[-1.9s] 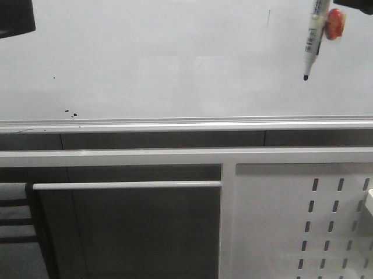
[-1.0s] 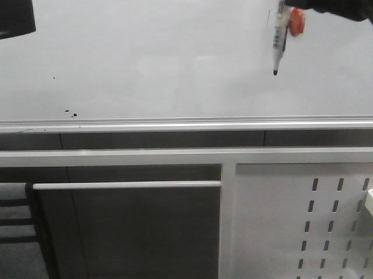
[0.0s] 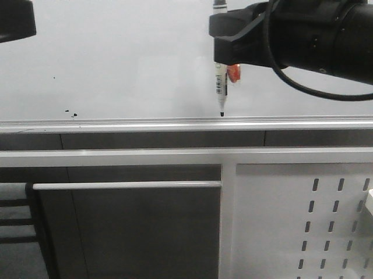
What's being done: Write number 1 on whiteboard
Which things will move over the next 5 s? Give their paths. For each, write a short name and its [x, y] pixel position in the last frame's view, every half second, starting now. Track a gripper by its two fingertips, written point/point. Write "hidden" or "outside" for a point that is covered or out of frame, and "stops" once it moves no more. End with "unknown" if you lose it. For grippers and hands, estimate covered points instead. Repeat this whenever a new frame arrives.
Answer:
white marker with red magnet: [220, 56] [214, 53] [217, 59] [217, 51] [212, 32] [207, 16] [207, 8] [209, 19] [208, 38] [211, 45] [232, 44]
robot's left gripper: [24, 15]/[32, 17] [25, 16]/[32, 18] [25, 17]/[32, 19] [25, 17]/[32, 19] [25, 17]/[32, 20] [25, 17]/[32, 20] [25, 17]/[32, 20] [25, 17]/[32, 20] [25, 17]/[32, 20] [25, 18]/[32, 20] [26, 31]/[32, 35]
robot's right gripper: [232, 17]/[240, 15] [224, 19]/[231, 17] [230, 22]/[238, 19] [231, 22]/[239, 19] outside outside outside outside [209, 8]/[216, 1] [211, 15]/[218, 8] outside

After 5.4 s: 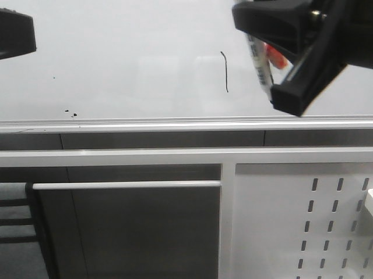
white marker with red magnet: [256, 41] [274, 48] [232, 28] [189, 8] [174, 17] [179, 46] [183, 75] [182, 93] [175, 104] [158, 86] [155, 81]
robot's left gripper: [26, 30]/[32, 33] [26, 9]/[29, 10] outside [31, 21]/[27, 23] [34, 42]/[28, 46] [92, 111]/[88, 121] [111, 106]/[113, 116] [142, 105]/[141, 123] [145, 129]/[145, 146] [150, 152]/[151, 169] [151, 137]/[154, 150]
robot's right gripper: [260, 3]/outside [286, 1]/outside outside outside outside outside outside [185, 10]/[195, 12] [183, 16]/[192, 18] outside outside

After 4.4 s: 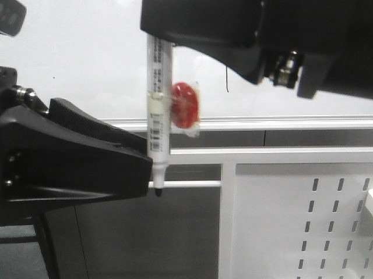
white marker with red magnet: [159, 87] [156, 82] [152, 75] [148, 67] [146, 64] [148, 65] [148, 64] [147, 58] [139, 54] [93, 38] [73, 21]
robot's left gripper: [150, 154]/[150, 172] [151, 140]/[154, 155] [151, 136]/[154, 148] [151, 136]/[154, 148] [153, 137]/[154, 142] [153, 139]/[154, 142] [153, 137]/[154, 140] [153, 130]/[154, 132] [147, 125]/[148, 127] [101, 97]/[103, 97] [85, 64]/[88, 64]
robot's right gripper: outside outside outside outside outside outside outside outside [209, 2]/[239, 14] [217, 14]/[247, 23] [217, 16]/[247, 25]

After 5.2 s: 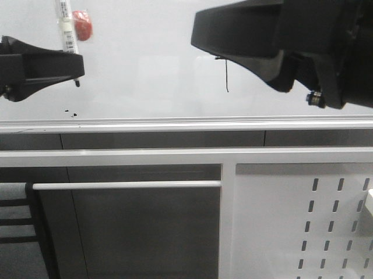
white marker with red magnet: [65, 15] [70, 30] [85, 52] [93, 58] [92, 62] [91, 67] [91, 74] [89, 77] [89, 75] [91, 72] [91, 72]
robot's left gripper: [77, 65]/[81, 65] [74, 69]/[78, 69] [99, 101]/[103, 101] [100, 97]/[104, 98] [102, 101]/[106, 101] [101, 105]/[106, 105] [104, 108]/[108, 108] [97, 119]/[101, 120] [103, 110]/[107, 110] stops

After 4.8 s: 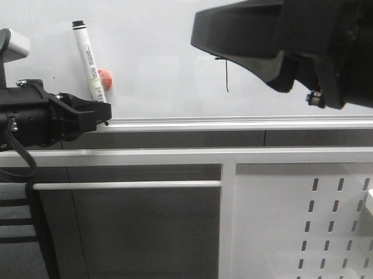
robot's left gripper: [104, 110]/[108, 110] [102, 110]/[111, 110] [100, 110]/[113, 110] [98, 110]/[116, 111] [83, 142]/[102, 146] [55, 124]/[76, 129] outside outside outside outside outside
robot's right gripper: [217, 16]/[247, 24] [217, 16]/[247, 24] [217, 16]/[247, 24] [217, 16]/[247, 24] [217, 16]/[247, 24] [216, 19]/[246, 27] [265, 20]/[287, 24] outside outside outside outside

